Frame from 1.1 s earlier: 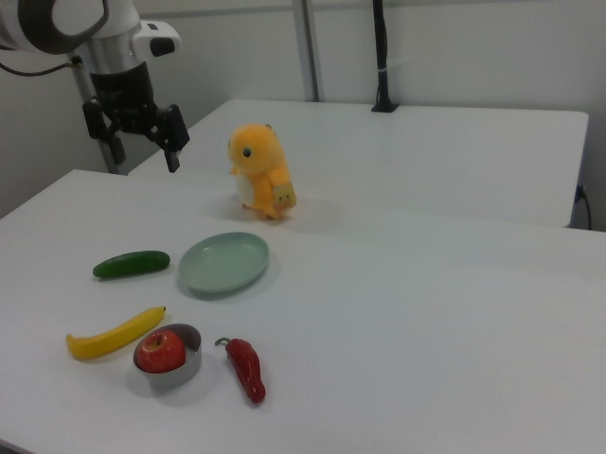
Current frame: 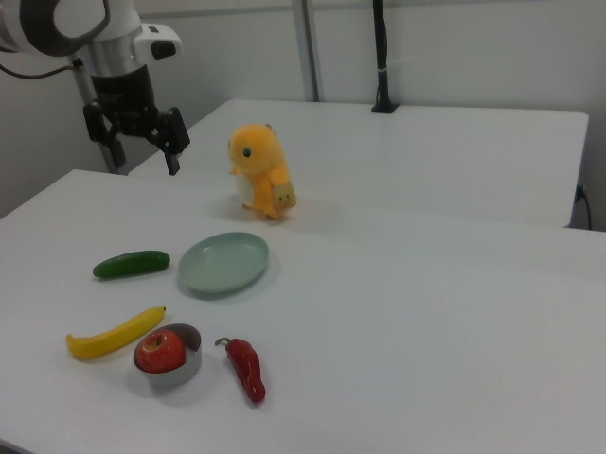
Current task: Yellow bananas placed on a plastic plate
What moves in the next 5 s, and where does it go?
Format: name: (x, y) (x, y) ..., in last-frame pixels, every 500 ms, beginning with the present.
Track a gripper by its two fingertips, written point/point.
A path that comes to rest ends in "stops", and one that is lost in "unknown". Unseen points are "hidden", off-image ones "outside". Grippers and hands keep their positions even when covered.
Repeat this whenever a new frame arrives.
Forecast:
yellow banana: (116, 336) (116, 336) (116, 336) (116, 336) (116, 336) (115, 336) (114, 336) (113, 336) (111, 333) (106, 324) (107, 303)
gripper: (175, 172)/(126, 166) (169, 191)/(121, 185) (117, 225)/(78, 214) (87, 279)/(55, 267) (88, 314)/(61, 299) (103, 331)/(79, 312) (107, 342)/(84, 323) (107, 349)/(90, 331) (103, 348)/(94, 339) (102, 346)/(96, 339) (106, 320)/(100, 313)

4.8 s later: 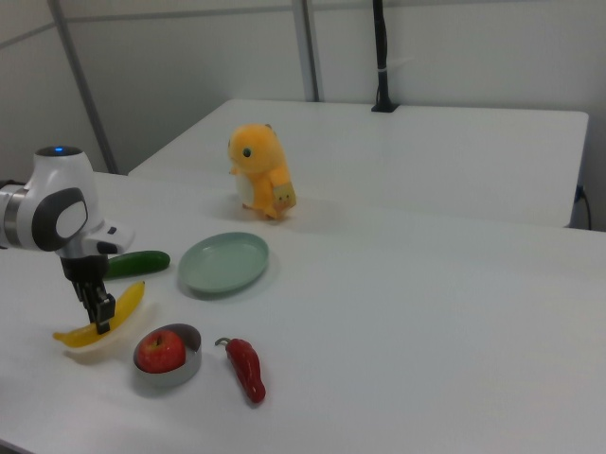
yellow banana: (103, 320) (112, 278) (161, 228) (197, 217) (217, 243) (219, 251) (222, 259) (223, 265) stops
gripper: (105, 333)/(98, 326) (114, 291)/(108, 284) (157, 225)/(152, 217) (201, 231)/(197, 222) (215, 257)/(211, 248) (221, 269)/(217, 261) (223, 271)/(213, 247) (212, 233)/(201, 207) (191, 189)/(181, 162) (169, 175)/(157, 148) (177, 173)/(143, 156)

